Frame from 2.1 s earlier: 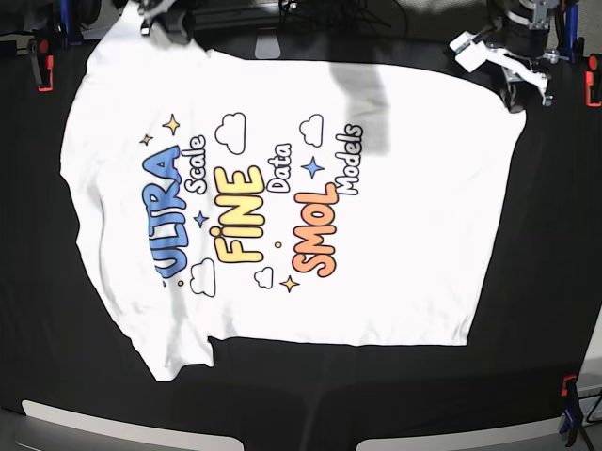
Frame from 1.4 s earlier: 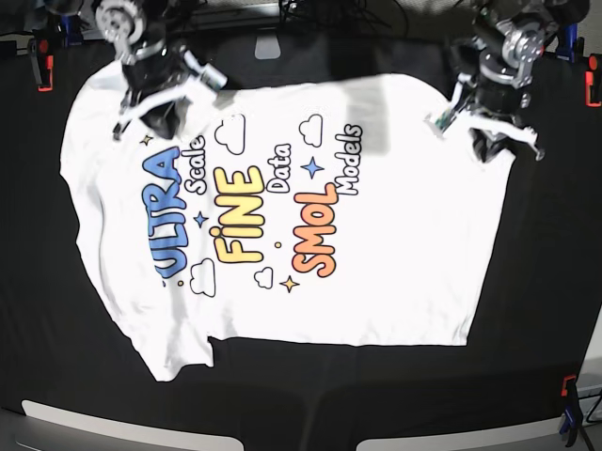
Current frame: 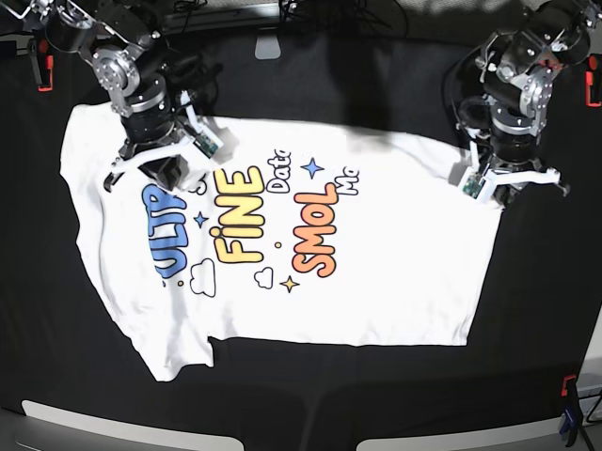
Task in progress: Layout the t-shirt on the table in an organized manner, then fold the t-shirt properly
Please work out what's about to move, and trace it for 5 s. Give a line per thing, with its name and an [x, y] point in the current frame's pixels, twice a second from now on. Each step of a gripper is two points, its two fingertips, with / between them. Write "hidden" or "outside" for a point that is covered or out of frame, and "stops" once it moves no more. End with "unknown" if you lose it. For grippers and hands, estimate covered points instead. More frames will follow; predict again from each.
robot's left gripper: [505, 206]/[505, 206] [498, 205]/[498, 205] [486, 202]/[486, 202] [500, 225]/[487, 216] [504, 224]/[487, 212] stops
robot's right gripper: [175, 186]/[174, 187] [149, 203]/[149, 204] [150, 199]/[149, 200] [152, 199]/[151, 200] [160, 186]/[135, 209] [158, 91]/[133, 115] [159, 96]/[127, 112] [157, 110]/[124, 125] [142, 110]/[119, 118] [144, 117]/[124, 122] [152, 116]/[137, 120]

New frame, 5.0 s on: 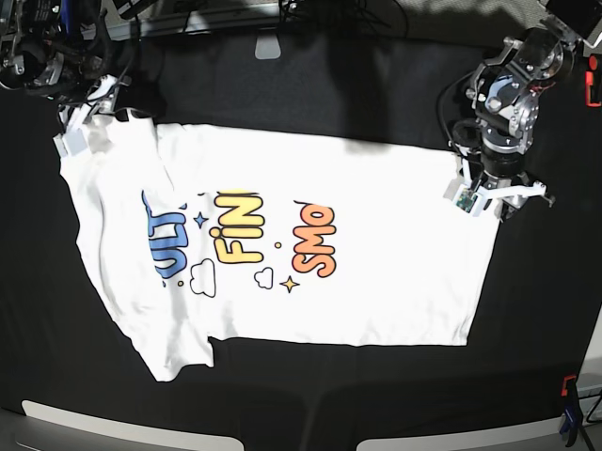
robot's left gripper: [504, 221]/[487, 210] [504, 221]/[487, 210] [504, 221]/[487, 210] [504, 221]/[487, 210] [504, 221]/[487, 210] [504, 221]/[487, 210] [510, 230]/[494, 219] [468, 204]/[454, 185] [458, 167]/[450, 148] [458, 175]/[450, 159] [460, 178]/[452, 163]
robot's right gripper: [152, 116]/[137, 120] [145, 119]/[144, 119] [97, 173]/[96, 173] [61, 219]/[60, 220] [97, 207]/[96, 208] [88, 230]/[85, 233] [83, 236]/[62, 251] [90, 238]/[69, 253] [138, 189]/[118, 213] [144, 113]/[127, 139] [122, 112]/[107, 135]

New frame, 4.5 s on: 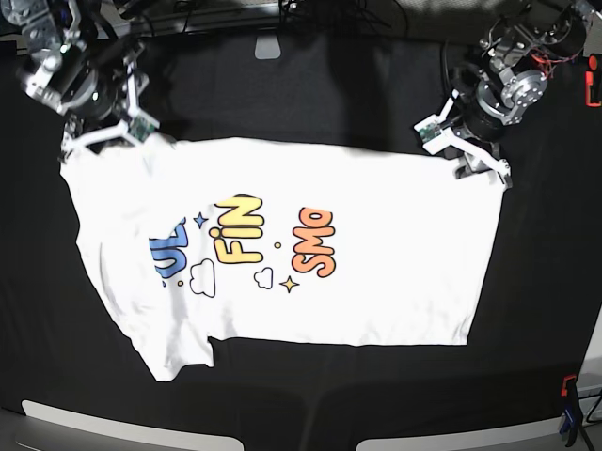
white printed t-shirt: [272, 243] [272, 243] [272, 243] [272, 243] [272, 243] [273, 235] [276, 215] [276, 195] [276, 175] stops
robot's left gripper: [458, 175]/[450, 159] [460, 178]/[452, 163] [456, 177]/[447, 163] [453, 185]/[444, 170] [452, 185]/[443, 170] [457, 162]/[457, 161] [459, 125]/[459, 125] [466, 96]/[466, 96] [461, 74]/[461, 74] [462, 74]/[462, 74] [491, 68]/[480, 52]
robot's right gripper: [144, 113]/[127, 139] [122, 112]/[107, 135] [94, 120]/[80, 140] [104, 135]/[93, 151] [102, 134]/[101, 135] [102, 125]/[101, 126] [85, 92]/[85, 93] [83, 72]/[82, 73] [78, 58]/[78, 59] [70, 57]/[70, 58] [73, 39]/[61, 59]

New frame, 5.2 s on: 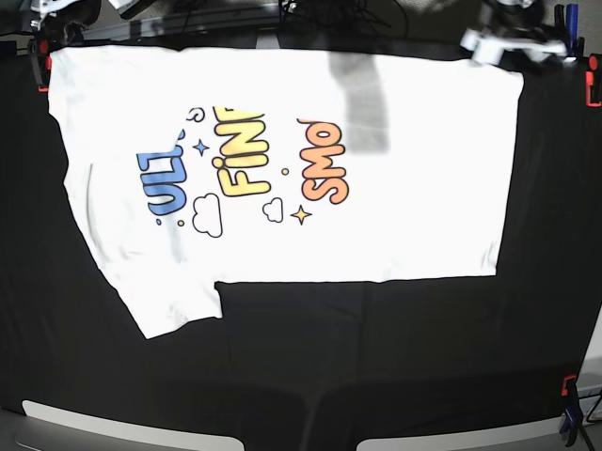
robot's left gripper: [556, 73]/[544, 60] [577, 193]/[561, 184] [530, 298]/[512, 290] [488, 293]/[474, 291] [523, 284]/[509, 284] [494, 272]/[482, 273] [473, 263]/[462, 263] [472, 269]/[472, 269] stops
robot's right gripper: [82, 24]/[68, 42] [91, 120]/[69, 137] [108, 223]/[82, 235] [175, 258]/[154, 265] [215, 251]/[200, 259] [213, 251]/[197, 261] [207, 265]/[190, 275] [160, 301]/[139, 303] [130, 313]/[110, 313] [134, 276]/[114, 275] [129, 280]/[128, 280]

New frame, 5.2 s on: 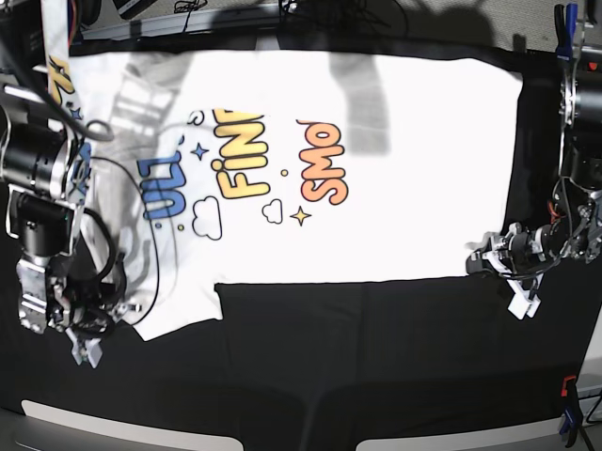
white printed t-shirt: [273, 174] [273, 176] [273, 173] [277, 157] [278, 142] [278, 134] stops
robot's left gripper: [472, 270]/[471, 270] [465, 300]/[464, 299] [473, 258]/[472, 258] [490, 231]/[490, 231] [488, 205]/[487, 205] [489, 194]/[488, 193] stops
robot's right gripper: [121, 301]/[120, 301] [126, 300]/[125, 300] [130, 265]/[129, 265] [100, 235]/[99, 236] [96, 189]/[95, 189] [84, 176]/[68, 180] [60, 209]/[41, 212] [105, 238]/[86, 241] [104, 229]/[104, 229] [105, 219]/[104, 219] [84, 118]/[83, 119]

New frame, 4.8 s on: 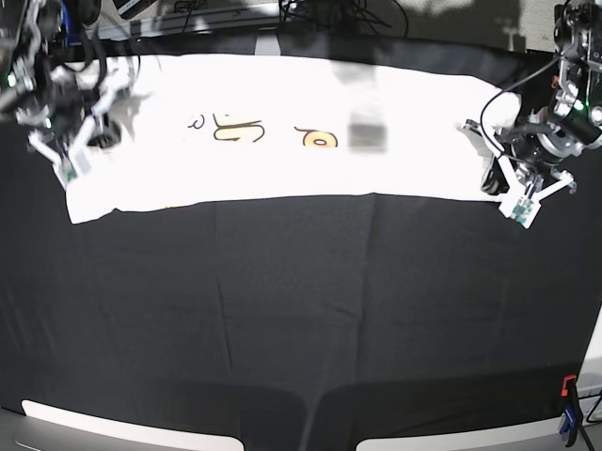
robot's left gripper: [486, 191]/[485, 190] [487, 191]/[484, 189] [480, 130]/[468, 119] [487, 120]/[475, 111] [532, 163]/[517, 155] [511, 190]/[494, 182] [536, 206]/[521, 204] [548, 198]/[515, 190] [540, 173]/[520, 173] [519, 148]/[507, 151] [491, 136]/[480, 137]
robot's right gripper: [113, 146]/[113, 146] [75, 126]/[74, 127] [78, 122]/[78, 123] [88, 107]/[67, 116] [91, 106]/[65, 118] [102, 126]/[77, 137] [143, 147]/[118, 154] [151, 146]/[126, 154] [155, 148]/[127, 160] stops

